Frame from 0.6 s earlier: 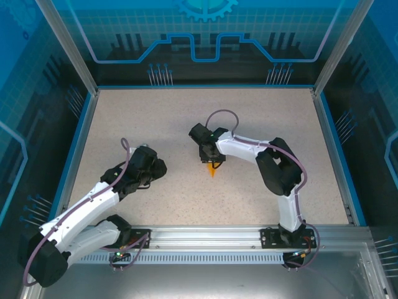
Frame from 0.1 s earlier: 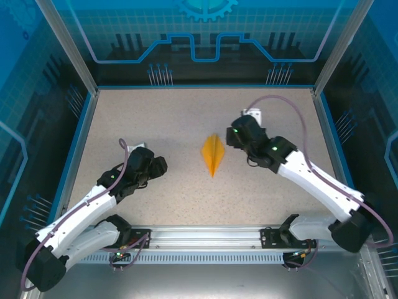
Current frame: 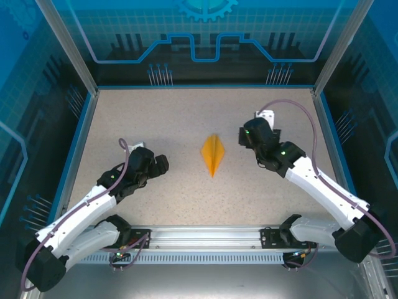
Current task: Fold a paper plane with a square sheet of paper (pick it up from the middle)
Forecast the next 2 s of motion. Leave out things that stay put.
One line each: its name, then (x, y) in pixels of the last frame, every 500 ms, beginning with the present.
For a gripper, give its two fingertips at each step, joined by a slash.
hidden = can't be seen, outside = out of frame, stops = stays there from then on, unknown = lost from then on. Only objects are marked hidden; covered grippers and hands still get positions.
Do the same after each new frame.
robot's left gripper: (143, 167)/(162, 161) (118, 158)/(141, 151) (123, 149)/(144, 146) (126, 143)/(147, 142) (128, 142)/(149, 141)
robot's right gripper: (246, 131)/(268, 132) (264, 147)/(287, 146) (256, 146)/(277, 143) (256, 141)/(277, 137) (257, 140)/(278, 137)

